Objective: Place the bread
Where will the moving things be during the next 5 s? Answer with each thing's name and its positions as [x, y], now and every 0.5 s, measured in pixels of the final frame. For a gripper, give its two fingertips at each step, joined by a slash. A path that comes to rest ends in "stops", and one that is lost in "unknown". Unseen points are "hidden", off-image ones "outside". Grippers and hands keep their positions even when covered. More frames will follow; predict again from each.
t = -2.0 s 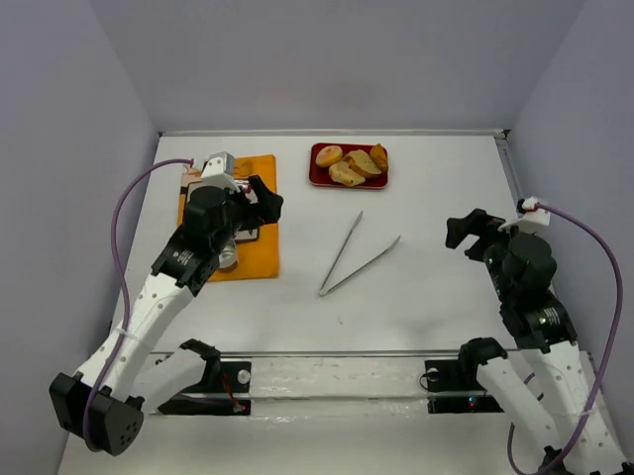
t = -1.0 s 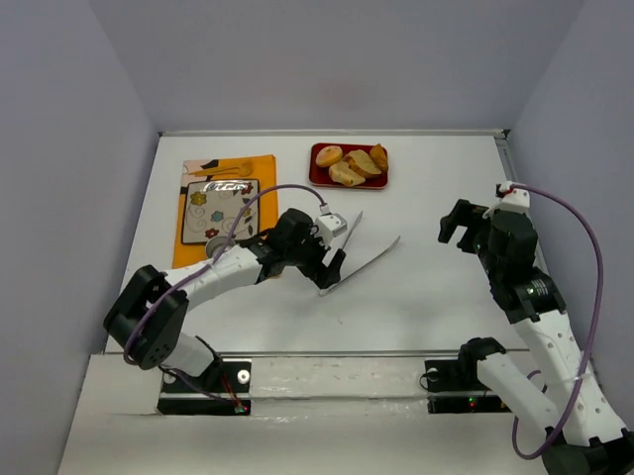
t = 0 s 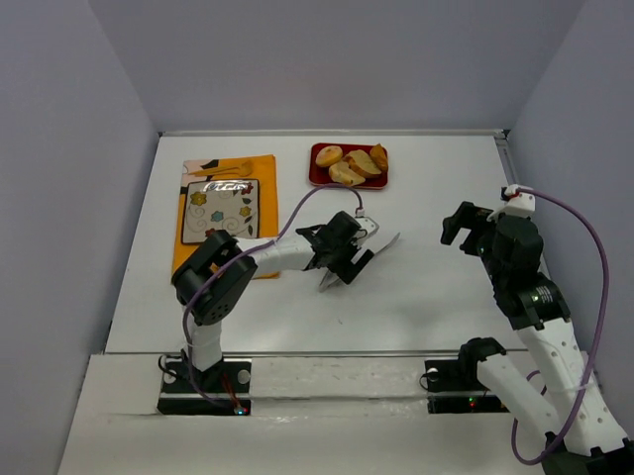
metal tongs: [355, 254] [355, 253] [354, 219] [335, 177] [321, 163] [316, 164] [313, 165] [310, 162] [308, 154] [243, 176] [222, 204]
round orange bun: [329, 155] [329, 155] [329, 155] hidden [329, 155] [330, 155] [328, 155] [323, 152] [320, 142] hidden hidden
robot's left gripper: [330, 254]/[352, 275] [338, 255]/[353, 271] [339, 225]/[354, 236] [322, 174]/[344, 182] [303, 163]/[316, 174] [305, 160]/[316, 172] [303, 165]/[313, 176] [299, 166]/[307, 173] [300, 161]/[308, 168] [247, 164]/[260, 165] [206, 218]/[219, 215]

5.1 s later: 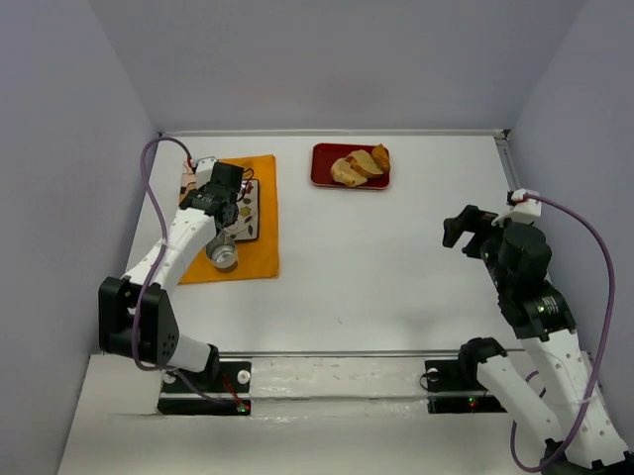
metal tongs: [219, 210] [223, 211] [228, 205] [248, 175] [318, 172] [321, 174] [321, 185] [324, 184] [322, 179] [316, 170] [288, 177]
pale bread slice: [348, 173] [348, 173] [348, 173] [348, 173] [348, 173] [348, 173] [348, 173] [347, 173] [343, 168] [336, 159] [305, 162]
robot's left gripper: [206, 222]/[218, 219] [213, 228]/[228, 225] [219, 215]/[240, 210] [238, 187]/[259, 182] [305, 183]/[322, 183] [307, 185]/[324, 183] [310, 195]/[327, 192] [317, 195]/[333, 191] [319, 200]/[330, 197] [311, 182]/[323, 179] [285, 165]/[296, 163]
robot's right gripper: [448, 217]/[484, 226] [448, 218]/[484, 226] [449, 218]/[485, 226] [451, 218]/[487, 226] [451, 217]/[488, 226] [455, 217]/[491, 227] [455, 217]/[491, 227] [455, 217]/[492, 227] [457, 217]/[493, 227] stops

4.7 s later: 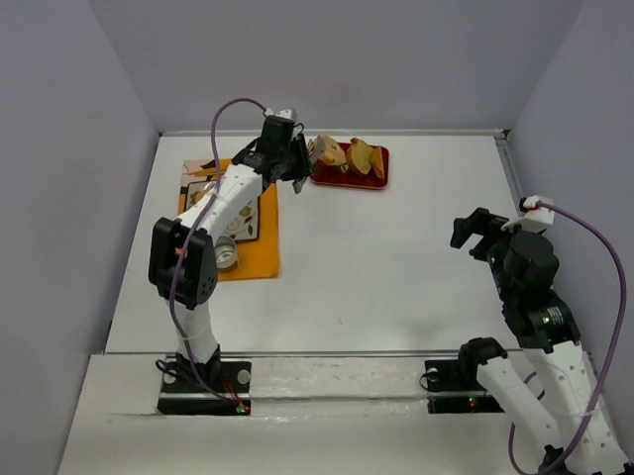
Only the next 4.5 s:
metal tongs: [307, 162] [275, 188] [242, 213] [220, 228] [216, 217] [252, 190] [300, 211] [320, 238] [322, 248] [322, 248]
pale bread slice: [328, 151] [290, 170] [251, 188] [226, 201] [227, 207] hidden [228, 209] [228, 209] hidden hidden
robot's left gripper: [302, 172]/[313, 169] [273, 166]/[284, 163] [216, 222]/[227, 216] [212, 239]/[224, 231] [205, 231]/[226, 218] [235, 199]/[252, 193] [291, 226]/[311, 226] [302, 250]/[328, 251] [292, 201]/[330, 199] [238, 203]/[276, 191]

